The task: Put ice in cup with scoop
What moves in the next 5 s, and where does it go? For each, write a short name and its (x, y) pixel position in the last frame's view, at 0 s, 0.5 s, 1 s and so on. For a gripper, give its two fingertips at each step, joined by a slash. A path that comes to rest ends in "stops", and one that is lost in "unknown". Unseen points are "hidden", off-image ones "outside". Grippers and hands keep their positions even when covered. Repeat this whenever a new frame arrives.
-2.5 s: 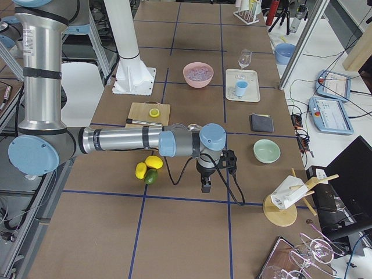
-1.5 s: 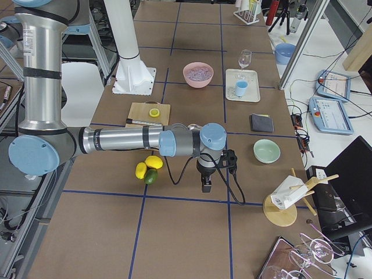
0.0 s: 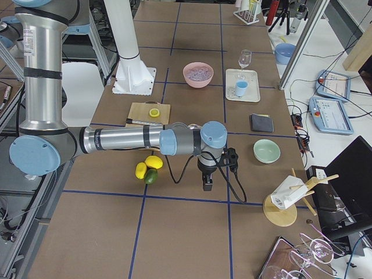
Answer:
robot's left gripper: outside/(214, 4) (222, 1)/(217, 6) (227, 4)/(222, 8) (233, 5)/(226, 9) (235, 8)/(227, 13) (231, 18)/(222, 22) (222, 35)/(211, 37) (214, 47)/(202, 48) (208, 57)/(197, 58) (207, 61)/(195, 62) (207, 62)/(195, 62)
robot's right gripper: (204, 168)/(205, 187) (204, 168)/(206, 187) (204, 168)/(206, 187) (204, 168)/(206, 187) (204, 168)/(206, 187) (204, 168)/(206, 187) (205, 167)/(206, 186) (209, 159)/(211, 178) (212, 140)/(215, 157) (212, 116)/(214, 131) (209, 101)/(208, 115)

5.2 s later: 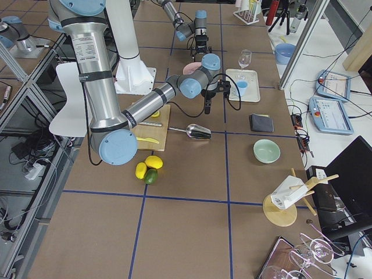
metal scoop: (195, 131) (195, 131) (195, 131) (195, 131) (195, 131) (195, 131) (195, 132) (195, 124) (196, 113) (197, 102) (196, 90)
robot's right gripper: (205, 100)/(204, 112) (194, 101)/(192, 113) (190, 104)/(188, 115) (184, 112)/(181, 124) (178, 121)/(175, 132) (174, 125)/(172, 133) (172, 129)/(172, 131) (172, 127)/(171, 130) (175, 121)/(175, 124) (180, 116)/(182, 118) (184, 93)/(187, 95)

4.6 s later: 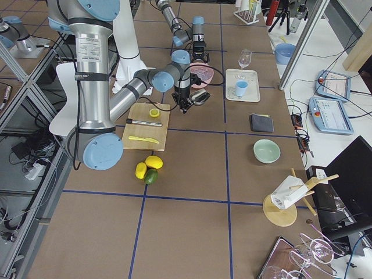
metal scoop: (198, 99) (195, 86) (192, 74) (190, 72) (188, 69) (189, 70) (190, 70) (192, 71) (195, 73) (198, 74) (199, 76)
robot's right gripper: (181, 112)/(184, 114) (182, 87)/(185, 89) (178, 77)/(181, 79) (175, 70)/(178, 71) (177, 67)/(180, 68) (177, 66)/(180, 67) (177, 66)/(180, 67) (179, 68)/(182, 69) (182, 72)/(185, 73) (185, 78)/(188, 79) (186, 81)/(189, 82)

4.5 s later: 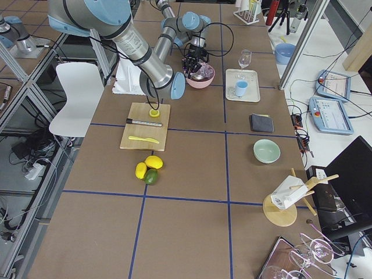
metal scoop: (198, 74) (199, 76) (199, 76) (198, 75) (198, 72) (201, 70) (210, 71) (218, 73) (225, 75) (230, 78) (232, 79)
robot's right gripper: (185, 78)/(188, 79) (186, 81)/(189, 82) (184, 86)/(187, 87) (184, 87)/(187, 88) (184, 82)/(186, 83) (185, 79)/(188, 81) (192, 78)/(194, 79) (198, 78)/(199, 80) (204, 80)/(206, 82) (210, 84)/(212, 85) (212, 83)/(215, 84)

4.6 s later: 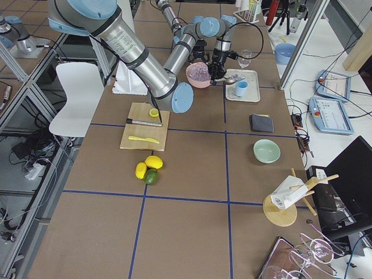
metal scoop: (232, 79) (233, 78) (233, 78) (234, 77) (233, 75) (234, 75) (238, 75) (229, 89) (219, 102) (212, 114) (205, 122)
robot's right gripper: (211, 84)/(213, 85) (213, 81)/(216, 82) (216, 80)/(219, 81) (219, 76)/(222, 77) (219, 76)/(222, 76) (219, 75)/(222, 76) (219, 77)/(222, 78) (209, 93)/(211, 95) (193, 104)/(194, 106) (184, 110)/(184, 113) (178, 121)/(178, 124)

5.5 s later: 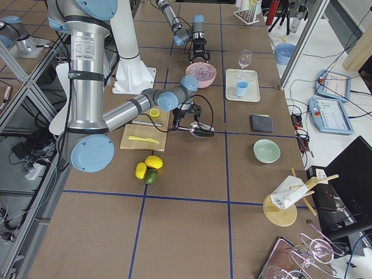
robot's left gripper: (206, 67)/(193, 67) (206, 67)/(193, 67) (206, 67)/(193, 67) (206, 67)/(193, 67) (206, 67)/(193, 67) (206, 66)/(194, 67) (206, 66)/(194, 67) (210, 63)/(198, 64) (219, 55)/(208, 57) (231, 37)/(222, 40) (236, 14)/(230, 19)
robot's right gripper: (174, 127)/(173, 130) (171, 127)/(170, 130) (170, 128)/(170, 131) (172, 128)/(171, 132) (178, 119)/(176, 130) (195, 119)/(193, 132) (205, 134)/(207, 148) (199, 160)/(204, 177) (188, 170)/(191, 189) (186, 173)/(189, 192) (186, 173)/(189, 193)

